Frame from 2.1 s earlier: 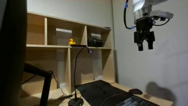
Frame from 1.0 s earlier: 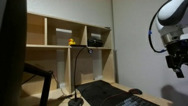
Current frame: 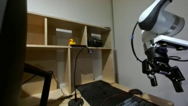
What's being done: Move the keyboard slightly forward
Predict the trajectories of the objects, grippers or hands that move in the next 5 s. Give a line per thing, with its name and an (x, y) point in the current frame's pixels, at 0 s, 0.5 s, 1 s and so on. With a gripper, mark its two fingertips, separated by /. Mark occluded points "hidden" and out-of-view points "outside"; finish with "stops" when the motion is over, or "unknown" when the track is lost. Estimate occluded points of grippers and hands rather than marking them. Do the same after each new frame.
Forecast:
gripper: (178, 91)/(156, 86) (154, 91)/(135, 86) (154, 94)/(135, 89) outside/(134, 99) outside/(132, 103) outside/(132, 105) outside outside outside outside outside

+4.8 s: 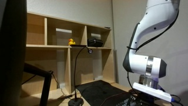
black keyboard with grey keys: (136, 102) (132, 102) stops
gripper: outside outside/(126, 104) (142, 96)/(129, 91) (151, 86)/(137, 83) (154, 88)/(140, 85) (163, 89)/(152, 86) (168, 94)/(158, 88) (161, 96)/(150, 90) (147, 105)/(135, 102) outside/(130, 105) outside

